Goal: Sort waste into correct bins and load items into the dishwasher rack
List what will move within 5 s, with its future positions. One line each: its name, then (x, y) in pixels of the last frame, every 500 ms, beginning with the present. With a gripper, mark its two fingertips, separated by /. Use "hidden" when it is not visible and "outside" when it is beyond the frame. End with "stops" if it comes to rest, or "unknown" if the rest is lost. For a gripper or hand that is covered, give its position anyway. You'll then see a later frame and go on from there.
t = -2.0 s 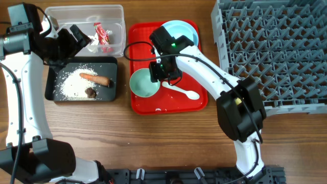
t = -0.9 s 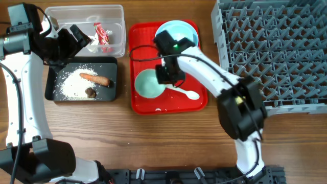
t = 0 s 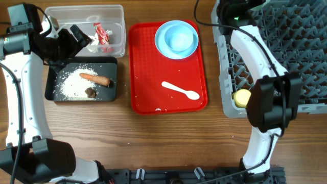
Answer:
pale green bowl: (259, 2) (253, 6) (248, 11) (237, 21) (232, 27) (232, 27) (232, 27) (232, 27) (232, 27) hidden hidden
robot's right gripper: outside (251, 2)/(251, 2) (251, 1)/(251, 0) (225, 10)/outside (192, 8)/outside (166, 15)/(193, 17) (185, 33)/(200, 40) (191, 45)/(191, 45) (208, 37)/(208, 37) (282, 42)/(282, 42) (270, 26)/(271, 26)

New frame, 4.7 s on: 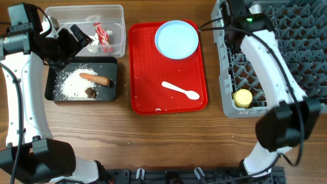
light blue bowl: hidden hidden (259, 40) (251, 46) (238, 63) stops
light blue plate: (176, 40) (176, 40) (176, 40) (176, 40) (176, 40) (176, 40) (176, 40) (169, 44) (173, 38) (226, 17) (256, 23)
robot's right gripper: (274, 36)/(274, 36) (269, 27)/(270, 26) (264, 32)/(264, 32) (247, 41)/(253, 35) (216, 47)/(231, 28) (157, 45)/(181, 43) (176, 51)/(188, 57) (183, 56)/(185, 56) (178, 59)/(178, 59) (263, 11)/(263, 12) outside

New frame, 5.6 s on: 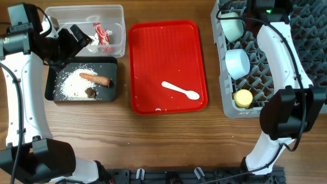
white plastic spoon: (181, 90) (181, 90) (181, 90) (181, 90) (181, 90) (182, 89) (184, 76) (239, 65) (273, 74) (267, 87) (261, 92)
robot's right gripper: (289, 7)/(289, 7) (258, 29)/(283, 13) (210, 23)/(231, 15) (181, 86)/(193, 76) (182, 92)/(189, 86) (183, 91)/(186, 90) (183, 86)/(184, 86) (230, 50)/(231, 50) (286, 74)/(287, 74) (275, 68)/(280, 91) (247, 78)/(273, 84)

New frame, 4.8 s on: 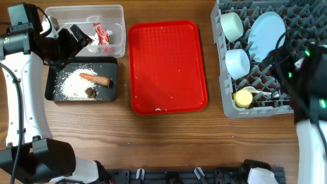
robot's left gripper: (73, 59)/(91, 41) (73, 59)/(91, 41) (73, 59)/(91, 41) (73, 59)/(91, 41) (73, 59)/(91, 41) (65, 52)/(87, 37) (76, 67)/(106, 69) (85, 93)/(113, 97) (88, 95)/(116, 99) (83, 97)/(110, 97) (83, 97)/(110, 97)
robot's right gripper: (270, 52)/(289, 73) (246, 89)/(276, 89) (233, 87)/(264, 80) (228, 95)/(256, 91) stops

